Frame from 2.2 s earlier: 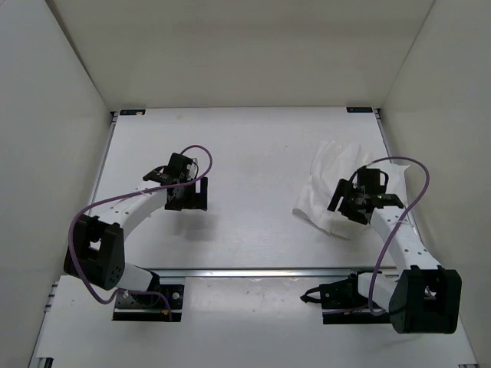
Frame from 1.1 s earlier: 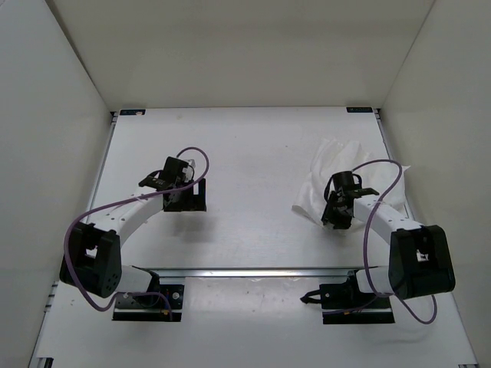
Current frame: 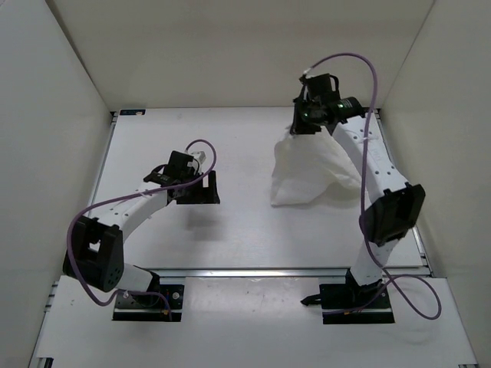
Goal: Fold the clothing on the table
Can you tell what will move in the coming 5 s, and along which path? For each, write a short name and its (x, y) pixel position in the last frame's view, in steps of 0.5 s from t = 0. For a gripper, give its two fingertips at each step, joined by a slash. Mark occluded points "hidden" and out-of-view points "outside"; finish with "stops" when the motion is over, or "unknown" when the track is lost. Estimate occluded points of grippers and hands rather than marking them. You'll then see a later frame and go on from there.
white pleated skirt: (316, 169) (261, 163) (245, 167) (248, 173) (250, 177) (253, 180) (259, 172) (260, 115) (259, 142) (258, 200) (257, 199)
robot's left gripper: (196, 201)/(219, 200) (192, 179)/(215, 175) (195, 204)/(218, 200) (210, 220)/(232, 216) (219, 214)/(235, 209) (228, 210)/(228, 210) (219, 205)/(219, 205) (215, 63)/(215, 63) (215, 204)/(216, 204) (213, 220)/(213, 220) (215, 164)/(215, 164)
robot's right gripper: (290, 131)/(290, 131) (276, 123)/(276, 123) (287, 217)/(288, 217) (287, 206)/(288, 206) (290, 207)/(291, 207) (299, 210)/(300, 210) (302, 221)/(302, 221) (317, 82)/(318, 82) (301, 217)/(301, 217) (299, 230)/(299, 230) (297, 171)/(298, 171)

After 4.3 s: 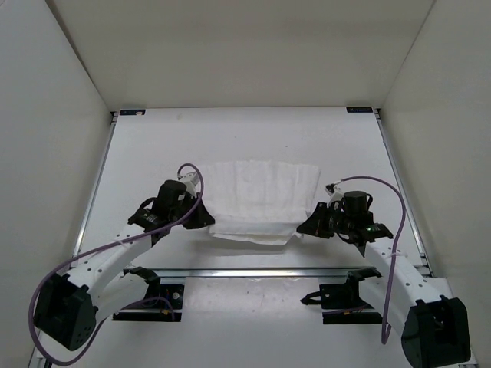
white pleated skirt: (258, 200) (257, 199) (257, 199) (256, 194) (255, 185) (255, 182) (255, 182) (251, 180) (248, 178) stops
robot's left gripper: (213, 219)/(213, 219) (217, 180)/(217, 180) (217, 190)/(217, 190) (208, 194)/(208, 193) (200, 163)/(219, 154) (210, 178)/(230, 175) (223, 175)/(239, 173) (222, 177)/(231, 176) (210, 176)/(221, 175) (198, 166)/(216, 164) (188, 184)/(204, 181)
robot's right gripper: (299, 229)/(299, 229) (298, 186)/(299, 186) (299, 198)/(299, 198) (294, 205)/(295, 205) (291, 149)/(305, 154) (291, 180)/(309, 181) (281, 168)/(295, 165) (294, 172)/(294, 172) (296, 171)/(296, 171) (296, 166)/(312, 166) (289, 185)/(308, 186)

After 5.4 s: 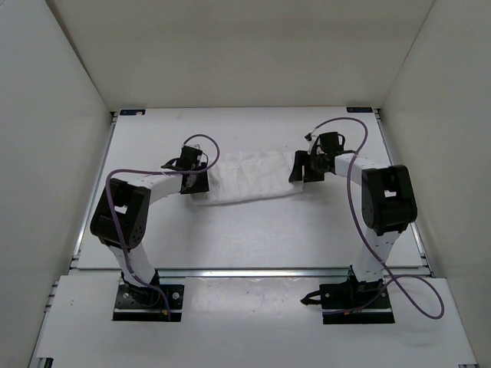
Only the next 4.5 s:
white pleated skirt: (247, 177) (250, 174) (261, 169) (262, 175) (261, 181) (258, 182) (254, 184) (256, 185) stops
robot's left gripper: (191, 191)/(205, 189) (205, 188)/(207, 188) (234, 191)/(236, 190) (241, 190)/(243, 190) (247, 193)/(248, 192) (237, 193)/(242, 191) (216, 167)/(225, 163) (236, 192)/(238, 192) (222, 185)/(242, 183) (201, 170)/(226, 171)
robot's right gripper: (290, 181)/(301, 181) (296, 181)/(297, 181) (294, 150)/(295, 150) (264, 179)/(264, 179) (243, 177)/(244, 177) (239, 183)/(253, 180) (260, 182)/(262, 182) (273, 201)/(275, 201) (269, 171)/(285, 170) (289, 176)/(311, 176)

